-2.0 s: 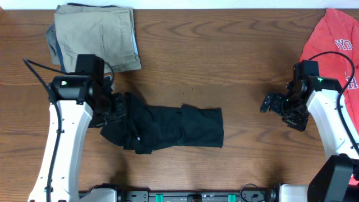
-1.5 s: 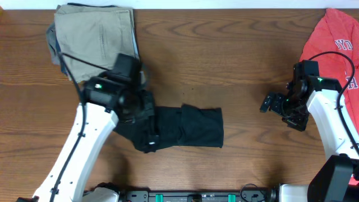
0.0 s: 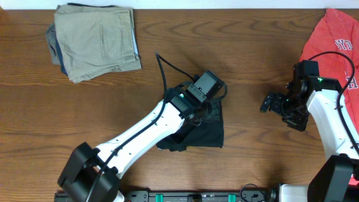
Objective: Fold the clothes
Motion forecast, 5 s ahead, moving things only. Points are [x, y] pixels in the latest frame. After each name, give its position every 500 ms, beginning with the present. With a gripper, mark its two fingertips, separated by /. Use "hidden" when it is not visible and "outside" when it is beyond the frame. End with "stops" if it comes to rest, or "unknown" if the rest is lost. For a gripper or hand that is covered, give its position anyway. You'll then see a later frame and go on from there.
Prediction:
black shorts: [192, 125] [196, 123] [197, 123] [197, 124] [197, 125] [197, 125] [196, 126] [198, 126] [199, 126] [199, 126] [204, 128]
robot's left gripper: [215, 112]/[215, 112] [225, 119]/[226, 119] [225, 123]/[227, 123] [224, 126]/[228, 126] [225, 121]/[249, 127] [186, 120]/[195, 121] [184, 125]/[186, 125] [212, 132]/[213, 132] [221, 125]/[221, 125] [175, 110]/[176, 110] [195, 134]/[196, 134]

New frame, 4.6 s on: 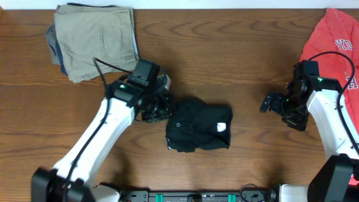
black shorts: [199, 126] [206, 129] [208, 131] [208, 131] [204, 128] [200, 125] stops
robot's left gripper: [176, 115]/[177, 114] [199, 137]/[199, 137] [199, 134]/[199, 134] [199, 115]/[201, 115] [197, 117]/[200, 116] [184, 96]/[189, 96] [207, 100]/[213, 101] [222, 112]/[227, 112] [231, 107]/[236, 107] [228, 137]/[233, 137] [233, 140]/[238, 141]

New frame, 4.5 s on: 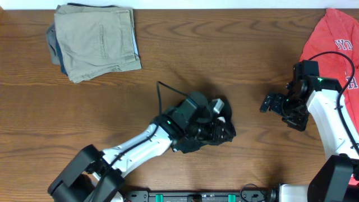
black shorts: [200, 124] [201, 124] [201, 125] [202, 125] [201, 125] [201, 125] [201, 125] [201, 125] [200, 126] [179, 100] [152, 67]
robot's left gripper: [228, 137]/[233, 137] [233, 140]/[238, 141] [242, 138]/[247, 139] [206, 120]/[211, 118] [189, 131]/[196, 129] [190, 120]/[198, 121] [142, 129]/[164, 123] [159, 129]/[177, 123] [173, 126]/[179, 124] [163, 111]/[165, 111] [137, 58]/[139, 58]

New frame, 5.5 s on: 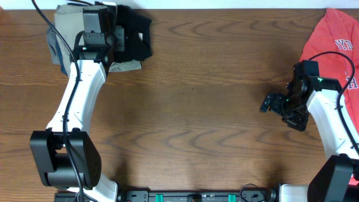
black shorts: [125, 35] [121, 29] [117, 25] [106, 31] [100, 33] [96, 35] stops
robot's left gripper: [107, 27]/[109, 27] [103, 24]/[105, 24] [102, 19]/[104, 19] [90, 28]/[92, 27] [48, 44]/[74, 34] [57, 12]/[58, 12] [83, 44]/[84, 43] [47, 37]/[74, 20] [71, 104]/[99, 88] [98, 168]/[125, 155] [100, 171]/[127, 158]

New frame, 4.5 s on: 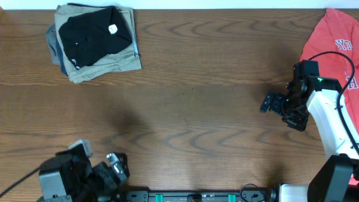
robot's left gripper: [98, 168]/[125, 155] [100, 171]/[127, 158] [105, 132]/[132, 129] [111, 123]/[135, 121] [103, 113]/[130, 113] stops
robot's right gripper: [262, 110]/[287, 124] [262, 110]/[287, 124] [262, 110]/[287, 124] [262, 110]/[287, 124] [262, 110]/[287, 124] [262, 110]/[287, 124] [262, 110]/[287, 124] [262, 110]/[287, 124] [262, 110]/[287, 124] [259, 138]/[285, 152] [257, 111]/[280, 120]

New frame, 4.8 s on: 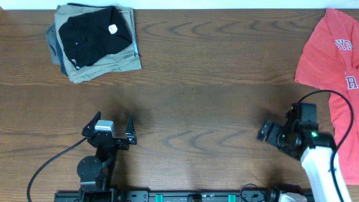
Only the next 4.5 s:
robot's right gripper: [260, 129]/[284, 142] [254, 107]/[277, 109] [249, 108]/[274, 106] [250, 114]/[275, 111] [253, 114]/[278, 113] [260, 113]/[288, 113] stops

